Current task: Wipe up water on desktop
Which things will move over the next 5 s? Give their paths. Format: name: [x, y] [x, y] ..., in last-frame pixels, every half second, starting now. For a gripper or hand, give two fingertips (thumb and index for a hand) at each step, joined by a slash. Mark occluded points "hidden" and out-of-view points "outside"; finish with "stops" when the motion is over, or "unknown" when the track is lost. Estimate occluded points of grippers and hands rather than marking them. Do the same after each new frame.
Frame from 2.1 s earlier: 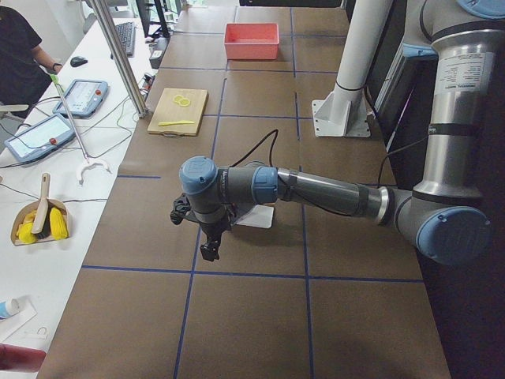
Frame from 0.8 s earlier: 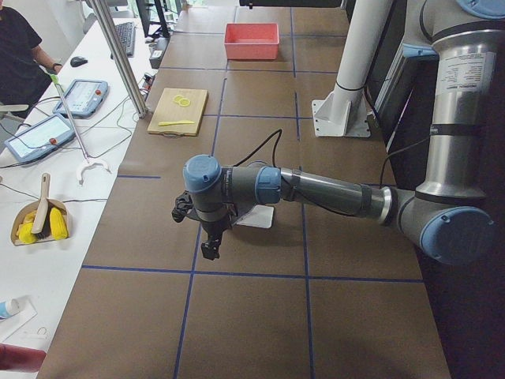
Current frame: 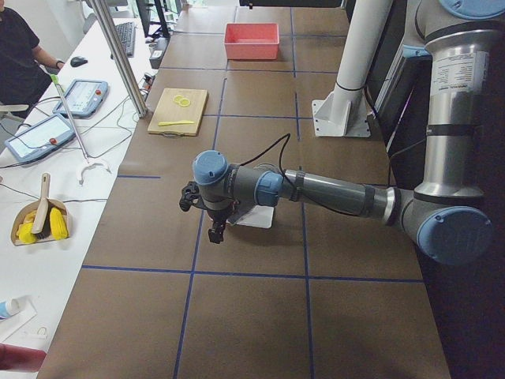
pink and grey cloth: [235, 205] [235, 205] [235, 205] [234, 205] [233, 203] [232, 202] [234, 181] [236, 152] [238, 125] [240, 110] [243, 95]
hand on the left: outside [40, 61]/[43, 66] [46, 67]/[49, 71] [52, 74]/[56, 76] [53, 73]/[58, 74] stops
hand on the right: [62, 66]/[65, 67] [73, 54]/[77, 54] [74, 54]/[78, 54] [73, 54]/[77, 55] [70, 58]/[74, 59] [66, 62]/[70, 62] stops
robot's left gripper: [221, 239]/[230, 214] [220, 215]/[225, 193] [223, 206]/[226, 186] [227, 204]/[229, 187] [228, 199]/[229, 192] [228, 193]/[228, 192] [228, 179]/[228, 179] [225, 144]/[225, 143] [237, 113]/[237, 112] [242, 95]/[242, 95] [241, 84]/[241, 83]
robot's right gripper: [252, 9]/[251, 3] [252, 9]/[251, 3] [251, 9]/[251, 3] [252, 9]/[251, 3] [252, 9]/[251, 3] [252, 9]/[251, 3] [251, 9]/[250, 4] [251, 14]/[249, 10] [248, 28]/[245, 24] [245, 42]/[241, 40] [250, 57]/[244, 54]

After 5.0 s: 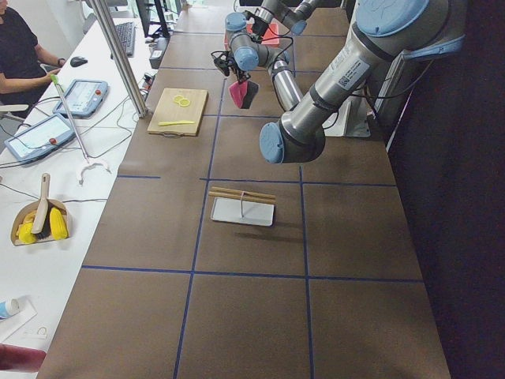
pink and grey cloth: [243, 94] [245, 90] [247, 87] [251, 85] [256, 83] stops
robot's left gripper: [241, 84]/[240, 83] [240, 80]/[239, 80] [243, 77]/[242, 76] [250, 75]/[249, 75] [257, 74]/[256, 73] [259, 72]/[258, 72] [259, 72]/[258, 72] [259, 71]/[258, 70] [259, 72]/[250, 63] [244, 76]/[234, 64] [244, 92]/[237, 78]
robot's right gripper: [250, 58]/[244, 55] [258, 70]/[250, 65] [262, 77]/[253, 70] [263, 80]/[253, 71] [263, 80]/[253, 71] [262, 80]/[254, 73] [259, 79]/[256, 77] [258, 79]/[258, 78] [259, 79]/[258, 78] [260, 76]/[260, 75] [261, 70]/[262, 69]

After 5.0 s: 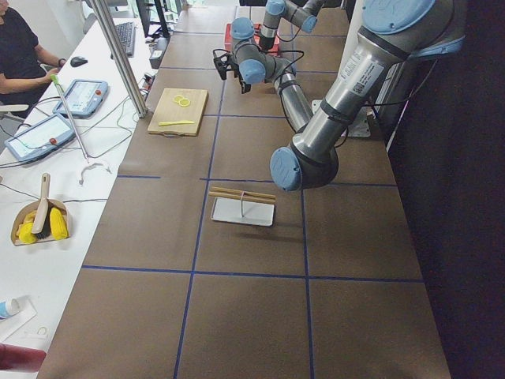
pink and grey cloth: [260, 83] [259, 87] [259, 92] [259, 93] [259, 92] [259, 92] [259, 96] [258, 99] [259, 90] [261, 80] [261, 81]
robot's left gripper: [244, 93]/[237, 78] [242, 98]/[236, 83] [240, 99]/[233, 84] [239, 100]/[233, 85] [236, 104]/[229, 89] [226, 114]/[221, 98] [218, 133]/[214, 115] [217, 141]/[214, 123] stops
robot's right gripper: [262, 70]/[262, 69] [265, 76]/[265, 75] [262, 93]/[262, 93] [259, 102]/[259, 101] [264, 87]/[264, 86] [264, 77]/[264, 77] [264, 89]/[264, 88] [261, 102]/[262, 102] [262, 99]/[262, 98] [262, 84]/[262, 83] [264, 74]/[264, 73]

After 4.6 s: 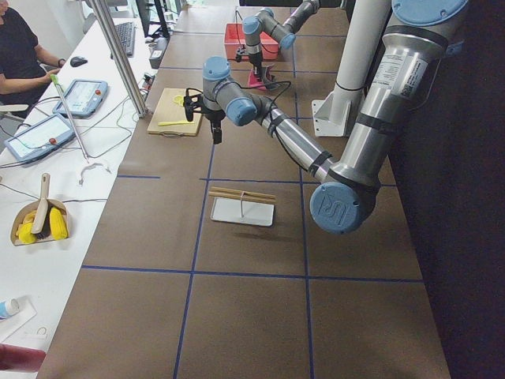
pink and grey cloth: [261, 78] [261, 81] [261, 84] [261, 81] [259, 55] [257, 28] [256, 29] [255, 31] [253, 40] stops
robot's left gripper: [216, 143]/[213, 124] [216, 143]/[213, 124] [216, 143]/[212, 124] [216, 143]/[213, 124] [216, 144]/[213, 125] [217, 144]/[213, 125] [216, 144]/[213, 125] [217, 144]/[213, 124] [217, 145]/[213, 125] [218, 162]/[219, 142] [202, 200]/[210, 179]
robot's right gripper: [262, 81]/[262, 80] [264, 75]/[264, 74] [264, 89]/[264, 88] [260, 89]/[260, 88] [258, 57]/[258, 57] [256, 30]/[257, 29] [256, 22]/[256, 22] [254, 26]/[254, 24] [253, 26]/[254, 19] [253, 25]/[253, 17] [251, 16]/[251, 9]

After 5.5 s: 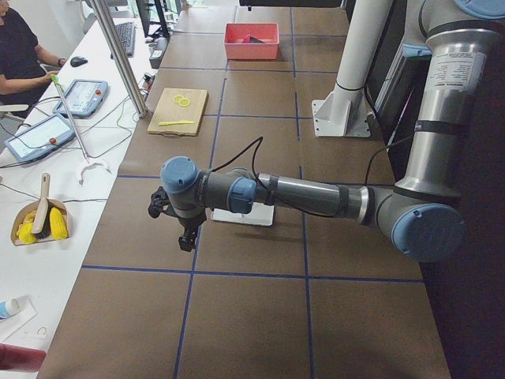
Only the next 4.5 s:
hand on the right: [65, 64]/[69, 64] [68, 60]/[71, 60] [70, 56]/[74, 55] [72, 55]/[76, 54] [73, 53]/[77, 53] [69, 58]/[73, 58] [64, 64]/[68, 65] [61, 69]/[64, 70] stops
robot's left gripper: [193, 247]/[204, 221] [199, 255]/[209, 228] [211, 254]/[219, 226] [218, 258]/[225, 230] [220, 258]/[228, 230] [220, 257]/[228, 229] [220, 255]/[228, 228] stops

